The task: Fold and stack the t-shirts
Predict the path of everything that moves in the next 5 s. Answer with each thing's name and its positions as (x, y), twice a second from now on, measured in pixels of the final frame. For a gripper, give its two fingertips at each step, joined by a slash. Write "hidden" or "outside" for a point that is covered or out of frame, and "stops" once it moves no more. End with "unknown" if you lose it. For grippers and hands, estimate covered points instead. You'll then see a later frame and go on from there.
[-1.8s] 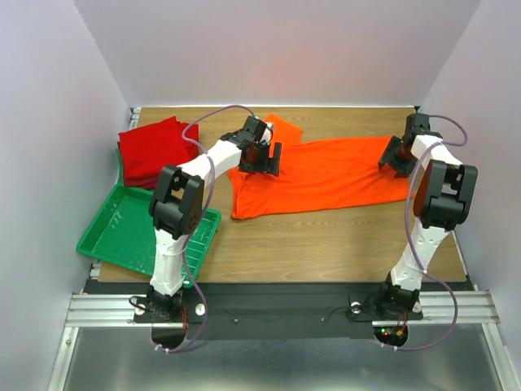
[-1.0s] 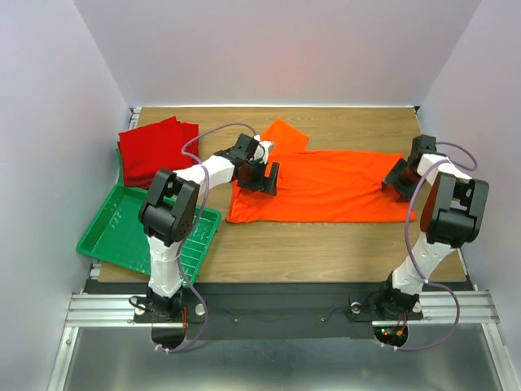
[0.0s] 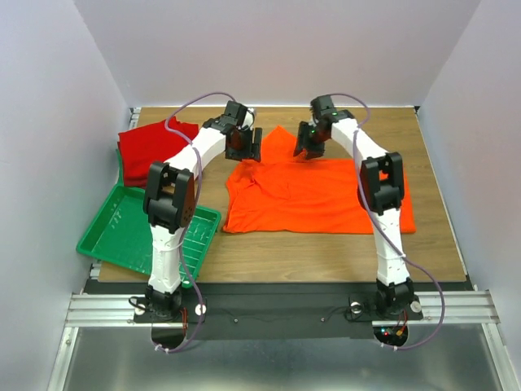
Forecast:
robot's left gripper: (242, 159)/(260, 160) (242, 170)/(257, 170) (244, 169)/(257, 169) (247, 169)/(258, 168) (249, 169)/(260, 169) (253, 169)/(260, 168) (256, 169)/(258, 169) (256, 169)/(257, 169) (254, 169)/(255, 169) (252, 164)/(257, 164) (237, 157)/(256, 158)
robot's right gripper: (294, 155)/(305, 157) (278, 167)/(288, 169) (281, 174)/(290, 175) (280, 175)/(288, 176) (280, 179)/(287, 180) (279, 181)/(285, 181) (280, 182)/(282, 182) (284, 181)/(284, 181) (288, 175)/(288, 175) (288, 175)/(288, 175) (298, 168)/(310, 169)

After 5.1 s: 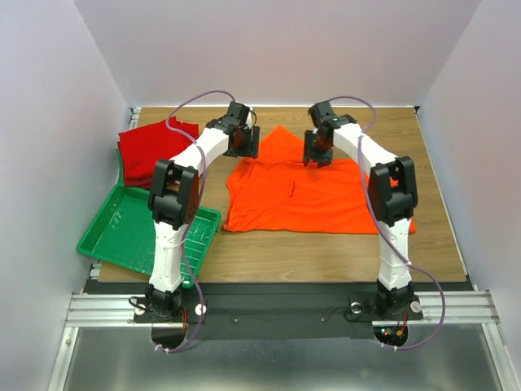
robot's left gripper: (237, 156)/(257, 157) (247, 140)/(266, 139) (253, 139)/(271, 138) (260, 149)/(278, 148) (257, 160)/(275, 161) (255, 170)/(273, 171) (256, 162)/(275, 164) (247, 139)/(267, 139) (253, 141)/(271, 141) (262, 144)/(271, 144) (266, 143)/(266, 143)
robot's right gripper: (306, 165)/(319, 166) (365, 156)/(376, 161) (377, 163)/(387, 170) (374, 171)/(384, 178) (376, 175)/(386, 182) (377, 182)/(387, 188) (377, 182)/(387, 188) (375, 171)/(386, 178) (373, 175)/(383, 182) stops

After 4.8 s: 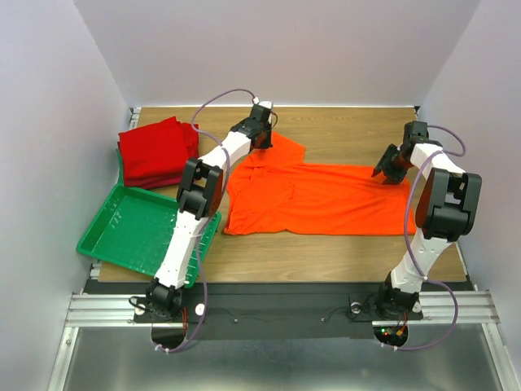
robot's left gripper: (266, 144)/(266, 144) (265, 141)/(265, 141) (267, 132)/(267, 132) (268, 132)/(268, 132) (268, 132)/(268, 132) (267, 121)/(267, 121) (262, 133)/(262, 133) (253, 146)/(253, 146) (250, 162)/(250, 162) (247, 166)/(247, 166) (244, 175)/(247, 176)
robot's right gripper: (372, 175)/(381, 182) (384, 165)/(394, 172) (392, 160)/(402, 166) (397, 162)/(407, 168) (402, 165)/(402, 165) (403, 168)/(403, 168) (405, 169)/(405, 169) (403, 182)/(403, 182) (403, 185)/(403, 185) (405, 187)/(405, 187) (407, 193)/(407, 193)

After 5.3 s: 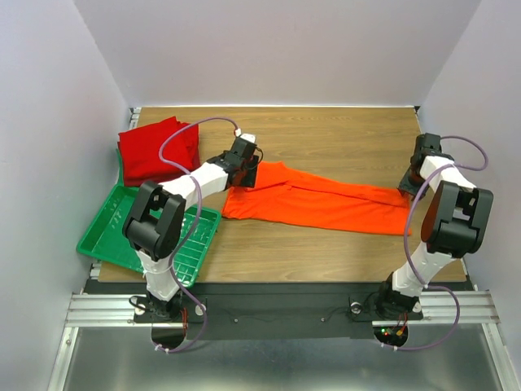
robot's left gripper: (232, 178)/(250, 181) (254, 140)/(273, 143) (268, 158)/(285, 163) (273, 160)/(287, 164) (278, 165)/(283, 166) (279, 163)/(280, 163) (280, 174)/(281, 174) (280, 195)/(281, 195) (270, 194)/(292, 199) (258, 180)/(277, 182) (261, 192)/(261, 192)
robot's right gripper: (404, 194)/(413, 199) (402, 176)/(414, 184) (392, 178)/(403, 186) (391, 177)/(402, 185) (391, 177)/(402, 185) (390, 177)/(401, 185) (387, 181)/(398, 188) (380, 183)/(390, 190) (374, 185)/(385, 191) stops

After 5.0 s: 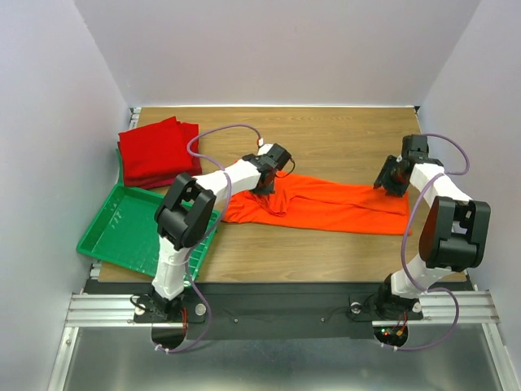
orange t-shirt: (315, 202) (315, 202) (315, 202) (314, 201) (313, 197) (322, 189) (321, 188) (321, 187) (322, 185) (315, 182) (312, 184)
robot's left gripper: (260, 193)/(260, 193) (253, 202)/(254, 202) (244, 205)/(263, 205) (248, 195)/(266, 194) (247, 180)/(263, 179) (256, 155)/(275, 156) (250, 151)/(271, 150) (246, 178)/(266, 176) (248, 168)/(268, 166) (250, 155)/(269, 152) (249, 149)/(268, 146)
robot's right gripper: (374, 186)/(385, 192) (370, 191)/(381, 197) (369, 190)/(380, 196) (369, 187)/(380, 193) (374, 194)/(385, 200) (379, 197)/(390, 203) (383, 183)/(394, 188) (377, 203)/(389, 208) (371, 207)/(382, 213) (349, 211)/(361, 215) (342, 209)/(354, 213)

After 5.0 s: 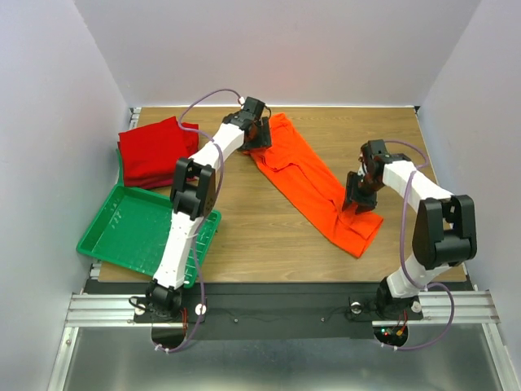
orange t-shirt: (312, 184) (313, 186) (313, 186) (313, 187) (309, 187) (300, 189) (289, 190) (284, 191) stops
robot's left gripper: (249, 149)/(268, 146) (258, 154)/(279, 152) (249, 169)/(271, 168) (240, 182)/(262, 179) (236, 181)/(259, 176) (235, 181)/(257, 176) (248, 175)/(270, 172) (245, 172)/(268, 169) (242, 197)/(266, 195) (261, 254)/(284, 254) (261, 265)/(284, 264)
robot's right gripper: (342, 209)/(354, 212) (345, 218)/(358, 221) (339, 232)/(351, 237) (333, 241)/(344, 246) (332, 241)/(344, 244) (309, 248)/(320, 248) (278, 254)/(288, 252) (269, 241)/(282, 237) (309, 232)/(326, 232) (315, 248)/(330, 251) (313, 250)/(328, 251)

